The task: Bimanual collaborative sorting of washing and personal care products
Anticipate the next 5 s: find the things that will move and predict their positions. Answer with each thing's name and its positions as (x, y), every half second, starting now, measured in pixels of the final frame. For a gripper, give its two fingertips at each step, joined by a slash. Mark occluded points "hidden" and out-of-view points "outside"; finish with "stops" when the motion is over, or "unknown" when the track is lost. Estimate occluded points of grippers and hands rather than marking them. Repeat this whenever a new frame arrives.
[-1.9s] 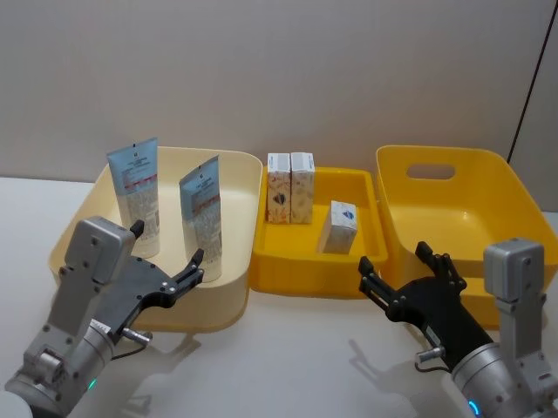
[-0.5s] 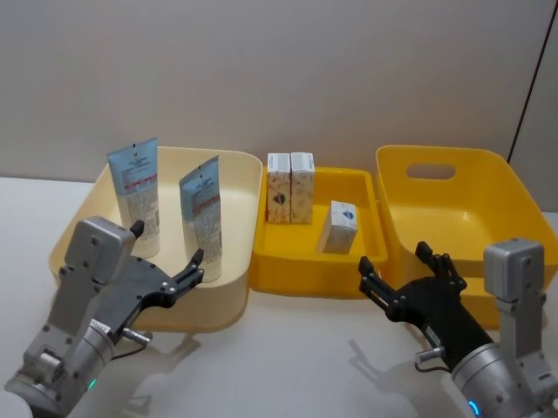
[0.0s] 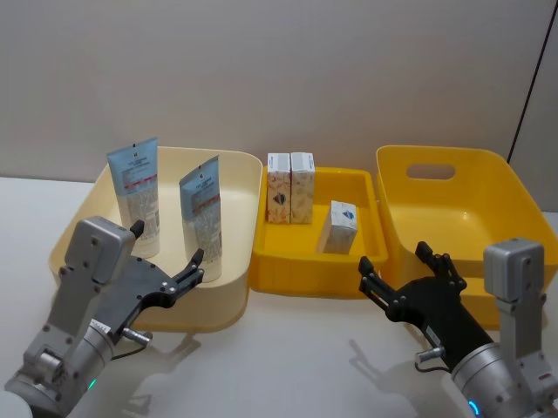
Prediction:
robot's right gripper: (364, 265)/(420, 248) (353, 259)/(410, 243) (335, 274)/(392, 262) (314, 275)/(371, 273) (302, 249)/(360, 247) (322, 230)/(382, 228) (313, 229)/(371, 226) (323, 222)/(379, 220) (314, 218)/(369, 218) (305, 218)/(359, 219) (301, 214)/(356, 215)

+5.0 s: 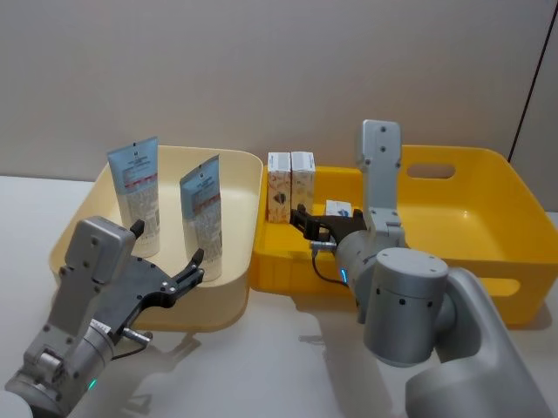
small white carton with blue logo: (334, 227) (336, 227) (332, 228) (331, 229) (329, 229) (328, 219) (332, 180) (365, 125) (415, 109) (440, 165) (450, 244)
robot's right gripper: (301, 214)/(356, 215) (300, 225)/(354, 227) (308, 230)/(347, 231) (315, 232)/(340, 232) (315, 232)/(340, 233) (312, 226)/(337, 227) (314, 184)/(339, 185) (353, 111)/(379, 113) (409, 94)/(436, 97) (436, 135)/(463, 138) (436, 168)/(487, 174)

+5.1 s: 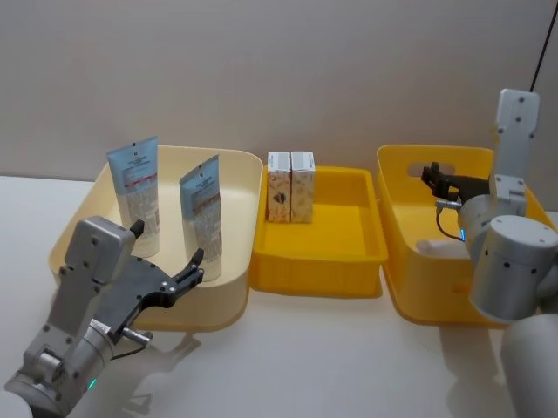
small white carton with blue logo: (452, 260) (459, 263) (466, 265) stops
robot's left gripper: (141, 218)/(199, 247) (141, 219)/(199, 247) (141, 219)/(199, 247) (141, 218)/(199, 247) (140, 216)/(198, 245) (138, 183)/(196, 214) (126, 155)/(180, 184) (127, 150)/(176, 180) (147, 159)/(190, 191) (157, 166)/(197, 198) (163, 165)/(201, 196)
robot's right gripper: (435, 170)/(490, 176) (440, 169)/(496, 175) (472, 123)/(532, 133) (503, 95)/outside (513, 85)/outside (516, 82)/outside stops

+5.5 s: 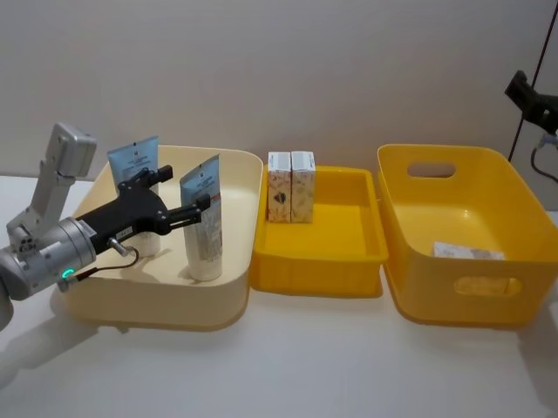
blue and white cleanser tube: (202, 219) (200, 218) (198, 217) (197, 217) (197, 217) (200, 215) (203, 206) (208, 173) (211, 115) (210, 88) (213, 83)
robot's left gripper: (170, 164)/(207, 193) (180, 167)/(204, 186) (187, 175)/(194, 181) (188, 177)/(192, 180) (188, 177)/(192, 180) (194, 174)/(198, 178) (199, 166)/(202, 170) (200, 130)/(205, 134) (202, 72)/(206, 76) (199, 43)/(204, 47) (200, 36)/(204, 41)
robot's right gripper: (518, 81)/outside (518, 81)/outside (518, 81)/outside (518, 81)/outside (518, 81)/outside (518, 81)/outside (518, 81)/outside (518, 81)/outside (499, 76)/outside (455, 84)/(513, 85) (411, 109)/(465, 99)

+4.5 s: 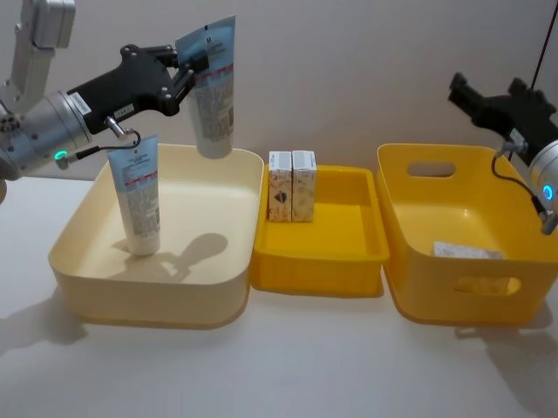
blue and white cleanser tube: (210, 88) (213, 83) (221, 87) (228, 94) (233, 101) (236, 107) (239, 110) (240, 111) (244, 111) (251, 110) (257, 109)
robot's left gripper: (199, 43)/(204, 47) (200, 36)/(204, 41) (208, 41)/(212, 45) (215, 47)/(218, 51) (222, 54)/(225, 59) (223, 61)/(227, 65) (227, 63)/(231, 68) (229, 63)/(232, 68) (231, 64)/(235, 69) (240, 63)/(244, 67) (247, 61)/(251, 66)
robot's right gripper: (455, 84)/(513, 85) (411, 109)/(465, 99) (374, 124)/(424, 107) (317, 160)/(361, 131) (269, 194)/(307, 153) (256, 182)/(298, 141) (250, 174)/(295, 136) (243, 174)/(290, 137) (240, 170)/(288, 135) (232, 172)/(280, 138) (228, 169)/(276, 136)

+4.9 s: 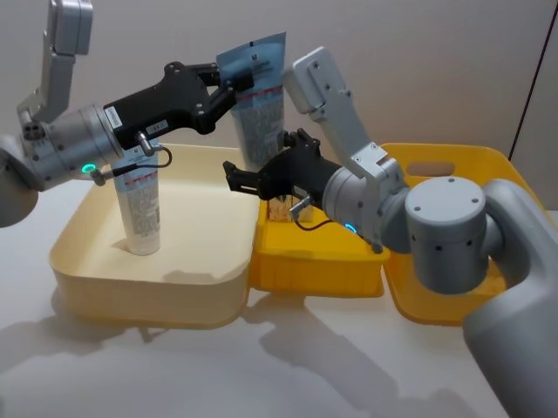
blue and white cleanser tube: (257, 109) (257, 110) (256, 111) (254, 111) (253, 111) (253, 111) (253, 111) (253, 111) (254, 111) (290, 100) (345, 86)
robot's left gripper: (246, 62)/(250, 66) (248, 61)/(252, 66) (245, 62)/(249, 67) (244, 62)/(248, 67) (244, 62)/(247, 67) (243, 62)/(247, 67) (243, 62)/(247, 67) (243, 62)/(247, 67) (241, 52)/(257, 74) (234, 43)/(264, 84) (233, 43)/(265, 86)
robot's right gripper: (230, 171)/(278, 137) (220, 162)/(269, 129) (218, 155)/(268, 123) (224, 147)/(261, 125) (228, 145)/(258, 126) (230, 143)/(256, 127) (230, 143)/(256, 127) (230, 143)/(256, 127) (230, 144)/(256, 127) (250, 135)/(277, 120) (321, 117)/(348, 104)

